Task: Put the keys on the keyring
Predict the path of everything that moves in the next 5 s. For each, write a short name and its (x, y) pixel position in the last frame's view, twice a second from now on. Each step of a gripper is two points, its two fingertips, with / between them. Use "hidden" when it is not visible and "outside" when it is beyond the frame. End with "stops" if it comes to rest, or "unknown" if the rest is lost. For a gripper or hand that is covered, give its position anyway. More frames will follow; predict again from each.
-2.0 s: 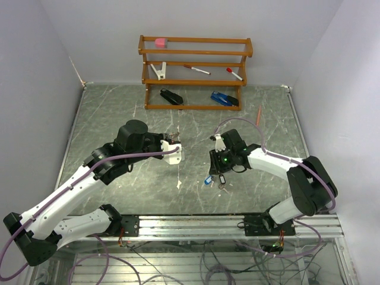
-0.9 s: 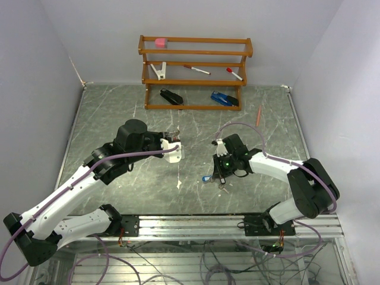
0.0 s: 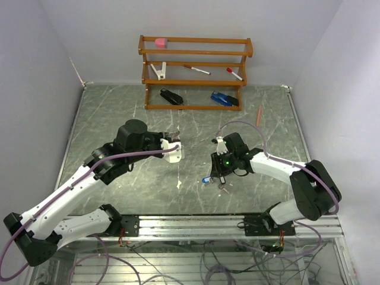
key with blue tag: (207, 180) (207, 180) (208, 182) (208, 180) (206, 169) (204, 159) hidden hidden hidden hidden hidden
robot's left gripper: (168, 134)/(168, 134) (168, 134)/(168, 135) (168, 134)/(168, 135) (168, 134)/(168, 134) (168, 134)/(168, 134) (174, 135)/(174, 136) (174, 137)/(174, 137) (174, 137)/(174, 137) (174, 136)/(174, 137) (173, 138)/(173, 139) (173, 140)/(173, 141)
robot's right gripper: (211, 175)/(214, 174) (210, 175)/(212, 175) (211, 177)/(212, 176) (212, 177)/(213, 177) (212, 175)/(212, 175) (205, 149)/(205, 149) (186, 145)/(187, 144) (180, 141)/(180, 141) (177, 142)/(177, 142) (175, 141)/(175, 140) (175, 145)/(176, 145)

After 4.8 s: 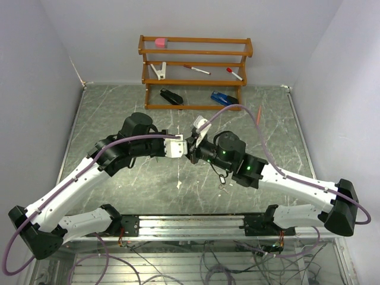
robot's right gripper: (174, 144)/(174, 144) (176, 144)/(177, 144) (176, 144)/(176, 143) (175, 143)/(176, 142) (176, 142)/(176, 142) (178, 142)/(178, 142) (179, 141)/(180, 141) (180, 141)/(181, 140) (181, 139)/(182, 139) stops

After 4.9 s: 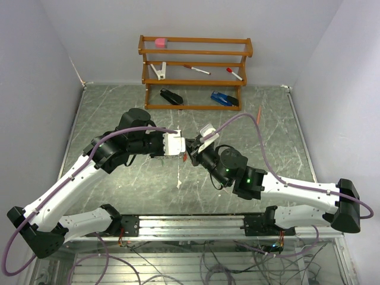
key with blue tag: hidden hidden (184, 151) (182, 149) (182, 148) (182, 147) (181, 146) (182, 147) (185, 147) (187, 145) (186, 144)
robot's right gripper: (183, 138)/(183, 138) (181, 139)/(182, 139) (184, 139)/(185, 139) (186, 138)/(187, 137) (187, 138)/(188, 138) (188, 139)/(188, 138) (187, 140)/(188, 139) (190, 139)/(191, 138) (193, 137)/(193, 137) (192, 135)/(192, 135) (189, 134)/(190, 134)

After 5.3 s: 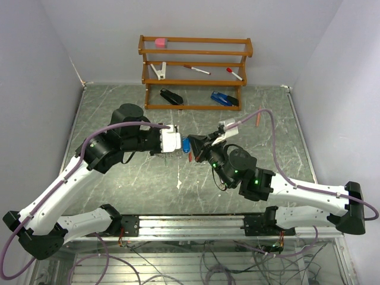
key with blue tag: (186, 144) (185, 147) (183, 148) (184, 145) (185, 144) (187, 141) (192, 139) (192, 138) (189, 138) hidden hidden
robot's right gripper: (189, 135)/(189, 134) (187, 137)/(187, 137) (186, 141)/(187, 141) (195, 140)/(206, 134) (180, 149)/(192, 140) (188, 141)/(190, 140) (192, 139)/(193, 139) (192, 141)/(193, 141) (188, 140)/(189, 139) (181, 137)/(182, 137) (182, 136)/(182, 135)

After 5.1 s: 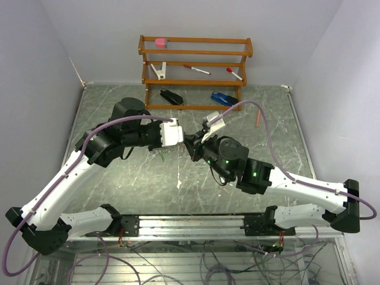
robot's left gripper: (177, 135)/(177, 136) (177, 135)/(177, 136) (177, 137)/(177, 137) (177, 148)/(177, 149) (177, 148)/(177, 149) (176, 144)/(176, 145) (177, 142)/(177, 143) stops
robot's right gripper: (182, 135)/(183, 135) (182, 135)/(190, 131) (184, 145)/(193, 136) (182, 146)/(186, 139) (180, 147)/(182, 143) (179, 147)/(179, 147) (179, 145)/(179, 144) (178, 145)/(178, 144) (176, 144)/(176, 144) (177, 144)/(177, 144) (186, 143)/(187, 142)

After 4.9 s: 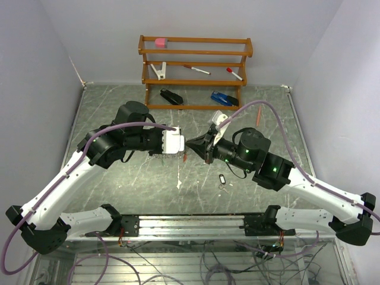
key with blue tag: hidden (182, 149) (182, 150) (165, 189) (154, 210) (155, 210) (153, 211) hidden hidden (151, 199) (151, 199)
large metal keyring with tags: (167, 147) (168, 147) (169, 147) (169, 146) (142, 146) (102, 142) (100, 139) stops
robot's left gripper: (178, 141)/(178, 142) (178, 141)/(178, 142) (178, 140)/(178, 141) (178, 140)/(178, 141) (154, 133)/(155, 133) (101, 124)/(102, 125) stops
robot's right gripper: (186, 142)/(186, 141) (186, 143)/(186, 143) (186, 138)/(186, 137) (190, 132)/(190, 132) (188, 166)/(194, 159) (163, 196)/(167, 189) (152, 210)/(155, 202) (152, 218)/(155, 204) (154, 213)/(156, 204) (157, 193)/(160, 188) (161, 191)/(163, 187)

